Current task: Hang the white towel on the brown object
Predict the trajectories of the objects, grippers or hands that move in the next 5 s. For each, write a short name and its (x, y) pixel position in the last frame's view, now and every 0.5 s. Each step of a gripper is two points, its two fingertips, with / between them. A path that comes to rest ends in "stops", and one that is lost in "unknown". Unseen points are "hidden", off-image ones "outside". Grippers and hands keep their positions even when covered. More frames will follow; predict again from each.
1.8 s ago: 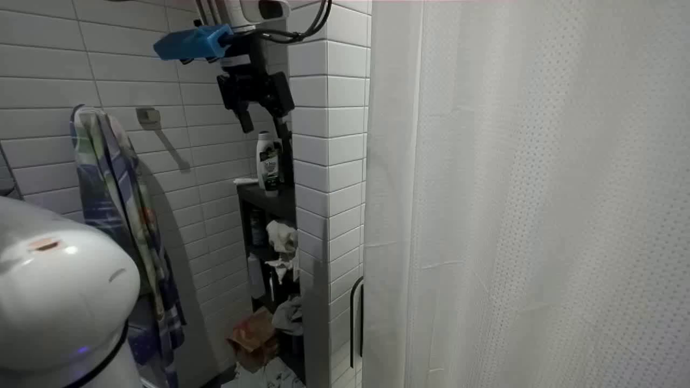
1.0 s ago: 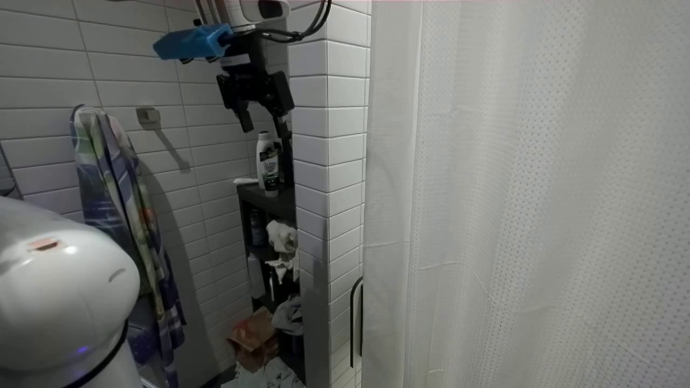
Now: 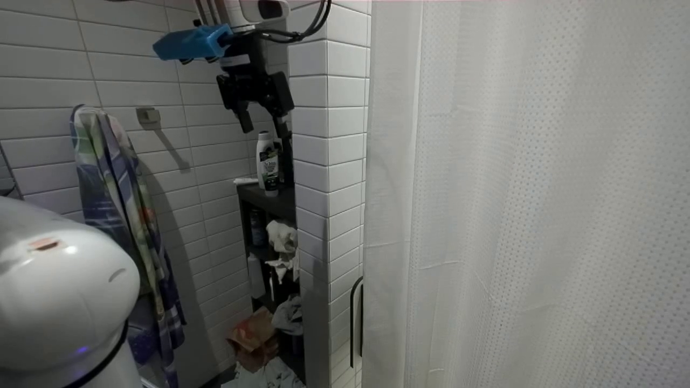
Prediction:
gripper: (283, 137)/(251, 133) (260, 160)/(230, 156) (236, 192)/(207, 187) (232, 200)/(204, 197) (237, 234)/(209, 230) (239, 266)/(210, 263) (237, 260)/(208, 258) (238, 244)/(209, 242) (238, 245)/(208, 243) (240, 243)/(211, 242) (248, 248)/(220, 248)

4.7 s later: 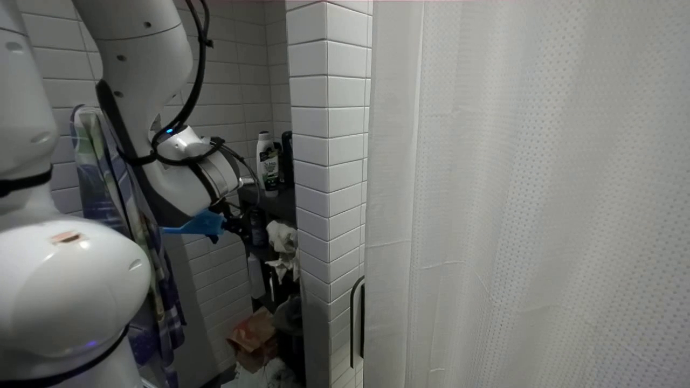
gripper: (246, 242)/(218, 242) (247, 250)/(221, 251) (253, 250)/(228, 253) (265, 263)/(241, 266) (265, 262)/(241, 263) (267, 255)/(244, 256) (274, 252)/(252, 252) (280, 245)/(259, 244) (279, 239)/(258, 238) (279, 228)/(259, 229) (285, 229)/(265, 230)

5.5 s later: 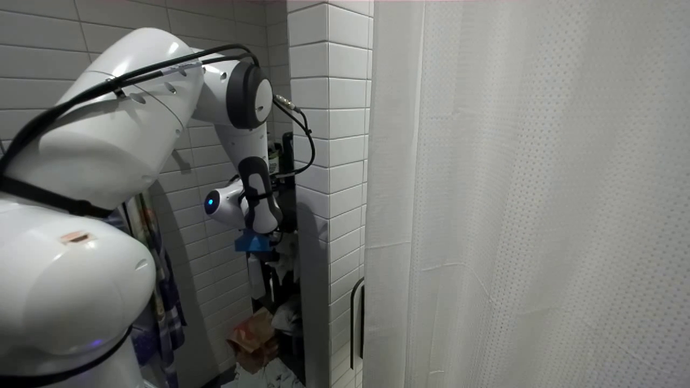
gripper: (291, 230)/(273, 231) (292, 230)/(274, 231) (293, 230)/(275, 232) (291, 233)/(281, 234) (288, 233)/(285, 234) (285, 236)/(282, 236) (281, 236)/(278, 237) (278, 236)/(275, 236) (271, 233)/(267, 234) (267, 232)/(263, 233) (264, 229)/(259, 230)

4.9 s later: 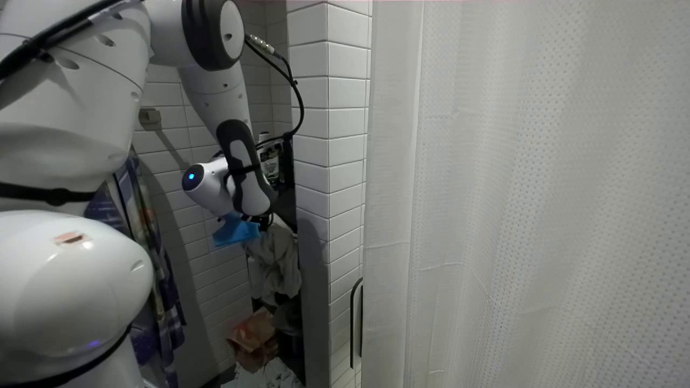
white towel: (273, 258) (271, 262) (256, 287) (235, 292) (235, 278) (227, 272) (215, 247) (201, 231) (189, 220) (189, 212) (188, 204)
gripper: (264, 229)/(260, 230) (257, 227)/(252, 228) (240, 227)/(235, 229) (228, 220)/(223, 222) (222, 196)/(217, 198) (214, 176)/(209, 177) (197, 153)/(192, 155) (184, 138)/(178, 140) (165, 120)/(160, 122) (157, 112)/(151, 114) (169, 103)/(164, 105)

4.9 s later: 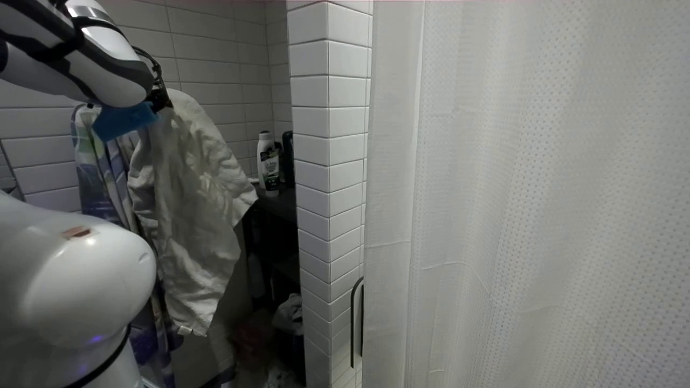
white towel: (189, 205) (184, 197) (179, 189) (173, 184) (165, 186) (166, 186) (168, 184) (166, 178) (159, 167) (156, 171) (164, 181)
gripper: (168, 105)/(163, 107) (165, 80)/(160, 82) (158, 65)/(153, 67) (145, 82)/(139, 84) (131, 84)/(125, 86) (137, 85)/(132, 87) (139, 82)/(134, 84) (138, 76)/(133, 78) (125, 60)/(119, 62) (123, 62)/(118, 64) (152, 84)/(147, 86)

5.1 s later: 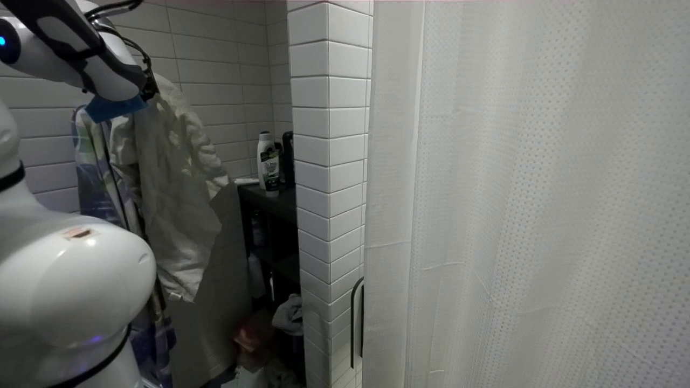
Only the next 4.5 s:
white towel: (167, 183) (169, 188) (170, 191) (172, 189) (173, 187) (168, 188) (167, 190) (169, 193) (171, 195) (172, 198)
gripper: (155, 89)/(150, 91) (165, 100)/(160, 102) (171, 110)/(167, 111) (166, 107)/(161, 108) (136, 100)/(131, 103) (143, 105)/(139, 108) (148, 106)/(143, 108) (151, 107)/(146, 109) (151, 108)/(147, 110) (159, 108)/(147, 112)

